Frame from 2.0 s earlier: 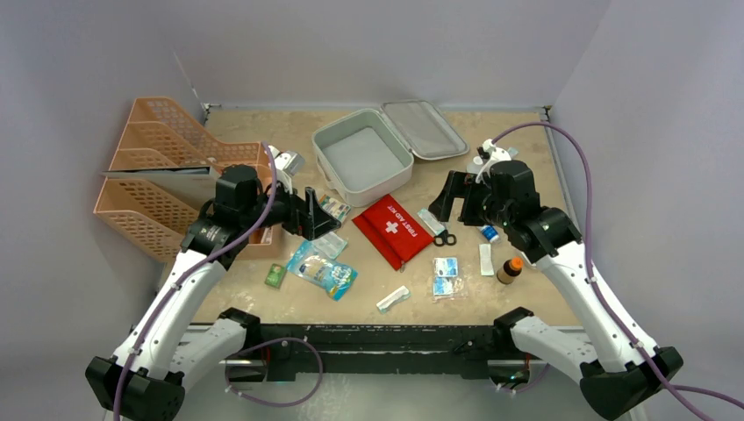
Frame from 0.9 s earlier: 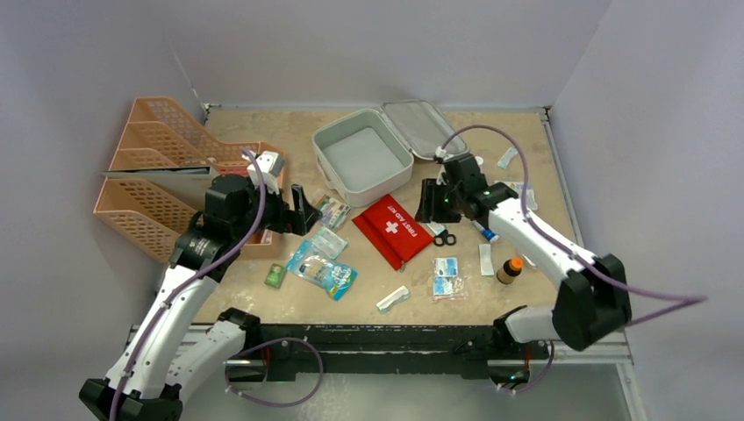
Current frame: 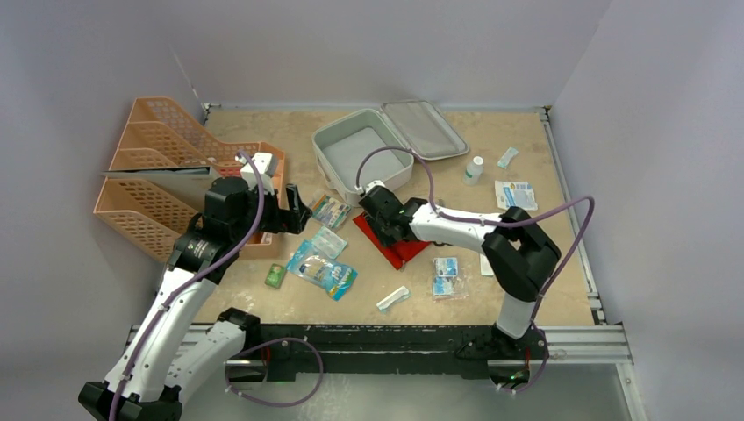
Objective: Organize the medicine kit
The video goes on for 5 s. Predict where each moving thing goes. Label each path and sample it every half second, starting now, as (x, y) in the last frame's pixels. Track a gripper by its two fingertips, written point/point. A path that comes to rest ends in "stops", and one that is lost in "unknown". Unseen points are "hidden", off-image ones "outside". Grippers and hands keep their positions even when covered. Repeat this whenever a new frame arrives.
red first aid pouch: (393, 231) (395, 230) (389, 226) (379, 220) (372, 216) (367, 213) (367, 212) (366, 212) (359, 213) (351, 213) (340, 211)
robot's left gripper: (279, 206)/(311, 211) (279, 206)/(311, 211) (281, 207)/(311, 211) (313, 209)/(336, 207) (336, 203)/(353, 197) (346, 206)/(360, 200) (355, 209)/(362, 206) (359, 210)/(360, 209) (344, 206)/(346, 205) (345, 209)/(346, 209) (338, 208)/(339, 208)
robot's right gripper: (385, 238)/(397, 231) (390, 235)/(393, 232) (391, 222)/(391, 222) (384, 217)/(384, 217) (373, 212)/(373, 212) (371, 212)/(371, 212) (370, 212)/(370, 212) (370, 212)/(370, 212) (374, 219)/(374, 219) (365, 218)/(373, 218) (386, 205)/(399, 203)

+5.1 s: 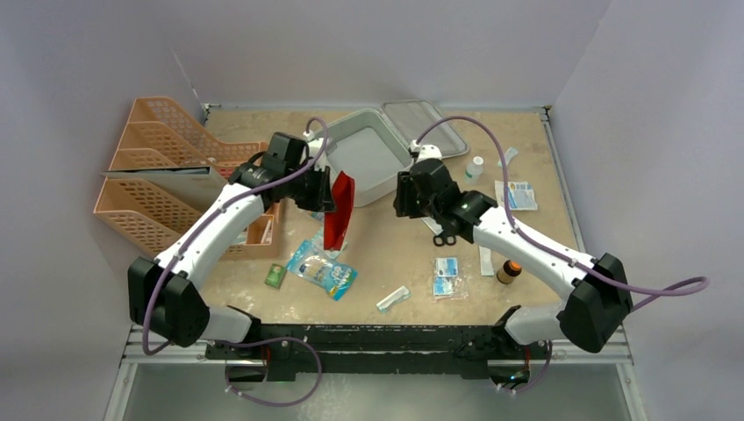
red first aid pouch: (338, 210) (322, 201) (316, 198) (315, 199) (315, 199) (315, 199) (315, 200) (329, 205) (338, 209) (342, 211) (344, 212)
long white bandage packet: (393, 299) (393, 299) (393, 299) (393, 299) (393, 299) (393, 300) (399, 294) (367, 247) (338, 220) (337, 217) (346, 212)
robot's left gripper: (335, 208)/(337, 209) (316, 198)/(317, 198) (311, 196)/(313, 197) (311, 198)/(313, 198) (311, 197)/(312, 198) (311, 197)/(312, 198) (311, 199)/(313, 199) (325, 202)/(326, 203) (333, 207)/(335, 207) stops
robot's right gripper: (395, 203)/(409, 202) (405, 230)/(419, 229) (401, 267)/(416, 275) (398, 282)/(411, 293) (396, 285)/(408, 296) (401, 290)/(405, 293) (405, 283)/(405, 283) (373, 234)/(373, 234) (339, 205)/(339, 205) (342, 207)/(342, 207) (350, 198)/(350, 198)

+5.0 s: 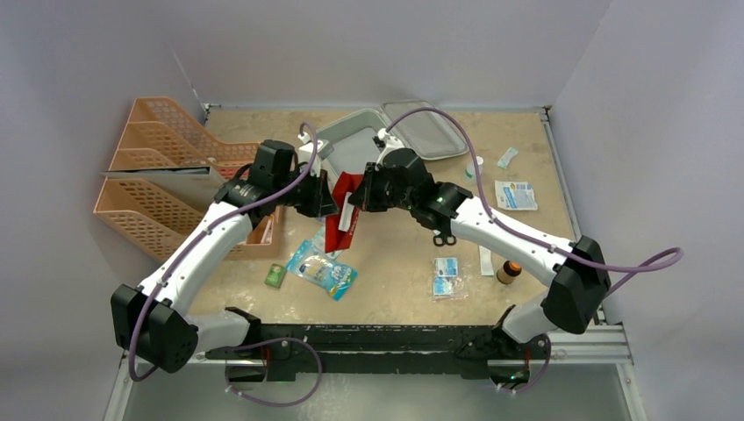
red first aid pouch: (344, 212) (340, 209) (335, 207) stops
long white bandage packet: (346, 212) (343, 209) (339, 206) (336, 204) (334, 203) (334, 202) (334, 202) (334, 204) (335, 205) (337, 207) hidden
white and teal strip packet: hidden hidden hidden (431, 222) (431, 222) (431, 222) (431, 221) (427, 213) (393, 201) (358, 197) (348, 199)
robot's left gripper: (338, 209)/(340, 210) (338, 210)/(340, 210) (332, 207)/(333, 208) (326, 203)/(328, 203) (325, 202)/(327, 202) (326, 202)/(327, 202) (326, 202)/(327, 203) (325, 204)/(327, 204) (326, 205)/(327, 205) (328, 206)/(329, 207) (331, 208)/(333, 208)
robot's right gripper: (350, 199)/(350, 199) (351, 195)/(355, 195) (371, 190)/(384, 187) (412, 207)/(420, 205) (431, 209)/(441, 207) (426, 212)/(434, 210) (426, 216)/(429, 215) (426, 207)/(426, 207) (393, 195)/(393, 195) (358, 191)/(358, 191) (342, 197)/(342, 197)

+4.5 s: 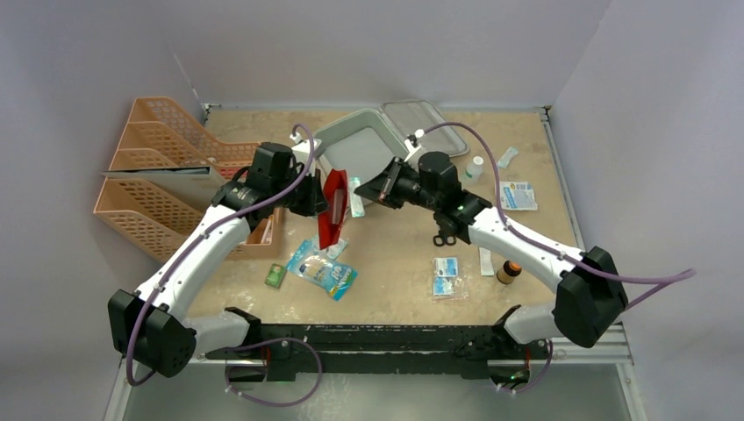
red first aid pouch: (332, 208) (333, 208) (334, 208) (336, 208) (329, 205) (307, 196) (295, 191) stops
white and teal strip packet: (356, 197) (348, 199) (340, 202) (338, 206) (329, 205) (309, 195) (296, 188) stops
robot's left gripper: (328, 206)/(330, 207) (331, 208)/(333, 208) (333, 207)/(334, 208) (333, 207)/(334, 208) (331, 206)/(332, 207) (307, 200)/(308, 200) (291, 191)/(293, 191) stops
robot's right gripper: (356, 191)/(356, 191) (342, 197)/(342, 197) (342, 193)/(342, 193) (337, 195)/(340, 197) (337, 196)/(341, 198) (343, 191)/(350, 190) (341, 226)/(350, 223) (330, 231)/(339, 226) (333, 238)/(342, 233) (332, 239)/(339, 236) (338, 239)/(338, 239)

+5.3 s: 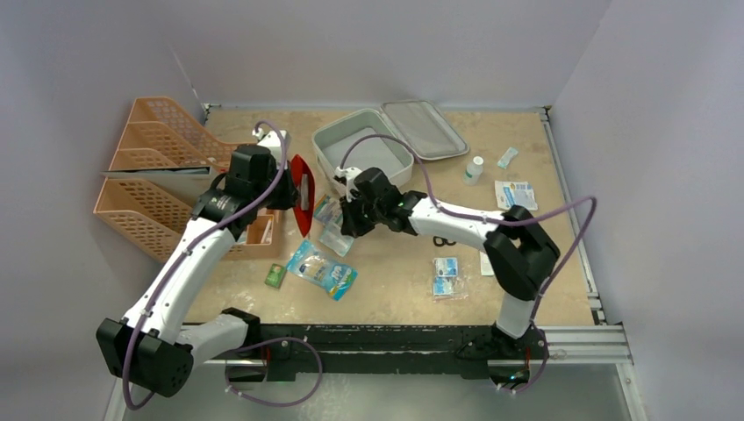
red first aid pouch: (302, 194) (308, 198) (314, 199) (321, 200) (324, 200) (326, 200) stops
clear bag of plasters: (337, 237) (343, 221) (337, 206) (330, 191) hidden hidden hidden (328, 202) (329, 204) stops
robot's left gripper: (298, 194)/(300, 194) (304, 196)/(305, 197) (309, 199)/(311, 199) (318, 199)/(319, 199) (321, 198)/(322, 198) (324, 199)/(326, 199) (321, 199)/(322, 199) (320, 201)/(321, 201) stops
robot's right gripper: (342, 232)/(342, 232) (352, 216)/(352, 216) (348, 190)/(348, 190) (332, 188)/(332, 188) (330, 192)/(330, 192) (330, 196)/(330, 196) (331, 195)/(339, 194) (397, 156)/(406, 156) (482, 150)/(495, 156) (496, 162)/(509, 171) (502, 153)/(515, 162)

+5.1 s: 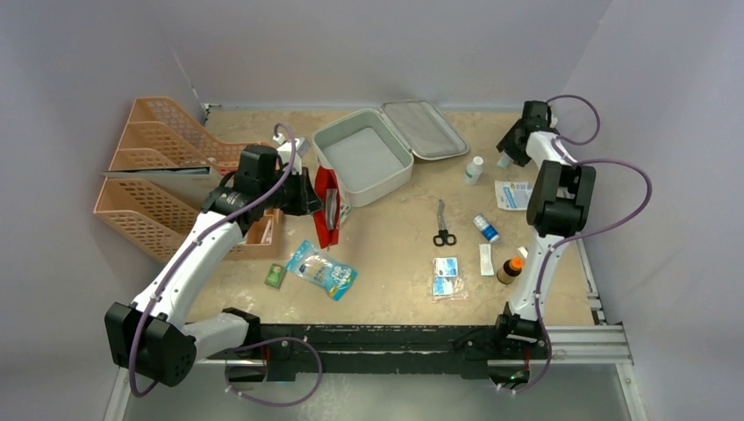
small pale teal sachet: (508, 157) (505, 157) (503, 158) (503, 158) (503, 158) (503, 158) (505, 156) (507, 152) (509, 148) (462, 162) (405, 181)
robot's right gripper: (502, 152)/(514, 161) (505, 157)/(509, 160) (508, 159)/(508, 159) (515, 152)/(518, 154) (503, 154)/(517, 164) (504, 153)/(517, 160) (506, 156)/(510, 158) (510, 159)/(510, 159) (519, 142)/(519, 142) (466, 141)/(466, 141) (399, 175)/(399, 175)

